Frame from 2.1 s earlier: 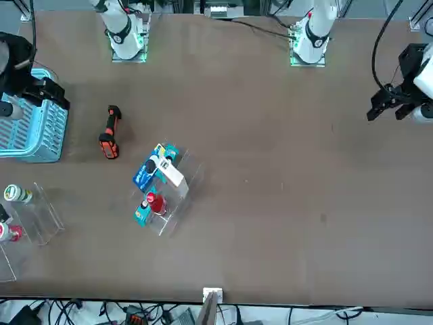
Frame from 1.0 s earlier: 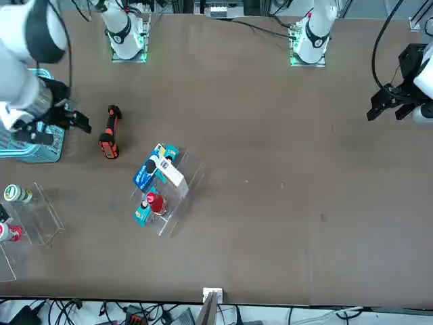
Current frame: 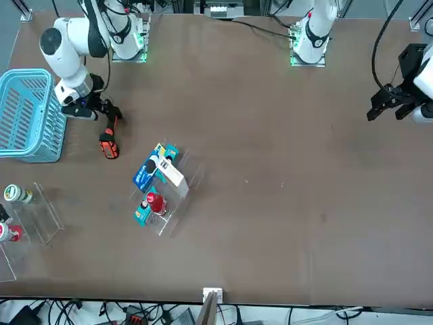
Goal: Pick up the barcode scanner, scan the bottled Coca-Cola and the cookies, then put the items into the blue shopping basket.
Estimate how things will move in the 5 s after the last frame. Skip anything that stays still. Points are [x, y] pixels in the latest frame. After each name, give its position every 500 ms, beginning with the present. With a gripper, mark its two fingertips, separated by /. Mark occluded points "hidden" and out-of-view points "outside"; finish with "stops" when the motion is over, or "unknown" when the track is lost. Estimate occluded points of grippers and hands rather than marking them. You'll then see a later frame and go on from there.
orange and black barcode scanner: [110, 133] [110, 133] [110, 133] [108, 135] [99, 134] [98, 133] [110, 137] [117, 143] [125, 149] [133, 155] [141, 158]
left gripper: [115, 124]/[118, 113] [113, 126]/[118, 117] [110, 129]/[118, 122] [108, 129]/[113, 124] [99, 129]/[104, 122] [98, 129]/[101, 121] [108, 132]/[110, 124] [116, 139]/[119, 131] [124, 146]/[127, 139] [132, 152]/[136, 146] [139, 155]/[143, 149]

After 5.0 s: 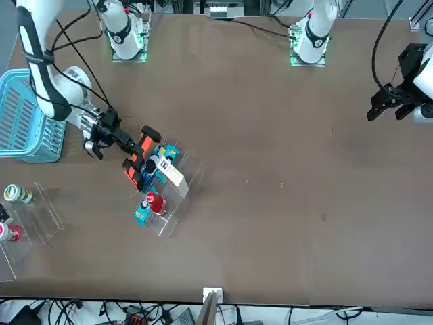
orange and black barcode scanner: [141, 158] [145, 160] [146, 161] [147, 162] [152, 156] [156, 148] [152, 146] [128, 150] [113, 152] [115, 150] [116, 141]
left gripper: [139, 155]/[143, 149] [144, 157]/[148, 150] [145, 158]/[149, 152] [146, 159]/[150, 153] [151, 154]/[155, 148] [155, 146]/[159, 140] [151, 144]/[155, 138] [128, 147]/[131, 140] [115, 150]/[116, 143] [117, 147]/[120, 141] [116, 138]/[122, 134]

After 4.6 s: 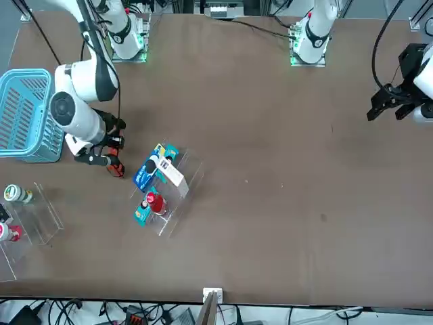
orange and black barcode scanner: [116, 149] [116, 139] [115, 131] [114, 129] [114, 129] [114, 129] [114, 129] [114, 129] [114, 129] [114, 129] hidden
left gripper: [118, 146]/[122, 140] [116, 135]/[122, 131] [114, 127]/[122, 124] [112, 128]/[124, 123] [110, 134]/[121, 127] [111, 139]/[113, 127] [122, 159]/[122, 142] [149, 178]/[152, 162] [152, 191]/[159, 182] [152, 199]/[163, 194] [149, 201]/[163, 199]

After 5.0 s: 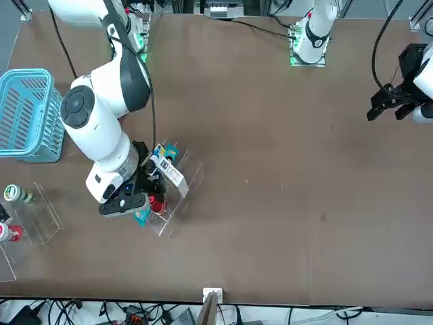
red Coca-Cola bottle: [157, 204] [157, 204] [157, 204] [158, 204] [150, 198] [119, 179] [62, 149] [45, 131] [29, 114] [22, 111] [25, 122]
left gripper: [149, 201]/[163, 199] [149, 201]/[162, 200] [150, 200]/[161, 199] [151, 200]/[160, 198] [142, 194]/[150, 192] [109, 177]/[117, 173] [49, 146]/[54, 140] [32, 128]/[38, 122] [15, 110]/[22, 104] [9, 108]/[17, 102] [15, 122]/[24, 115]

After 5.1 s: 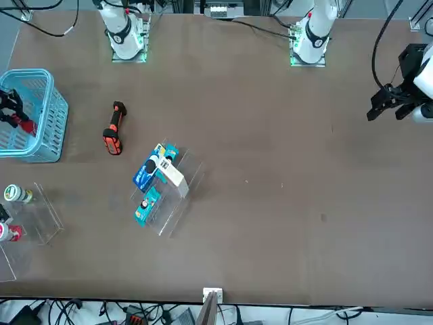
left gripper: [16, 126]/[26, 118] [4, 129]/[22, 119] [0, 127]/[7, 115] [27, 142]/[52, 123] [99, 150]/[122, 128] [135, 160]/[155, 140] [164, 168]/[181, 151] [165, 172]/[183, 155] [164, 173]/[180, 159] [165, 173]/[175, 164] [161, 174]/[169, 167]

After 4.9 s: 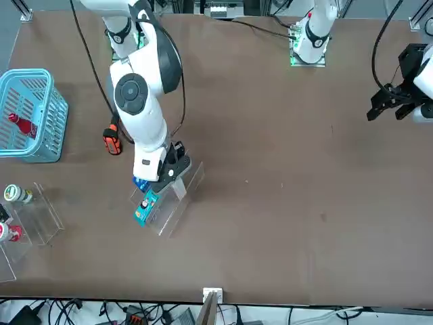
white cookie box: [172, 178] [158, 179] [74, 142] [22, 111] [10, 92] [20, 96] [29, 99] [34, 101] [40, 98] stops
left gripper: [164, 174]/[173, 167] [150, 173]/[159, 167] [61, 140]/[72, 134] [10, 110]/[17, 103] [1, 90]/[4, 83] [8, 94]/[17, 88] [19, 99]/[31, 94] [18, 103]/[34, 96] [4, 100]/[22, 91] [7, 93]/[25, 90] [34, 88]/[47, 93]

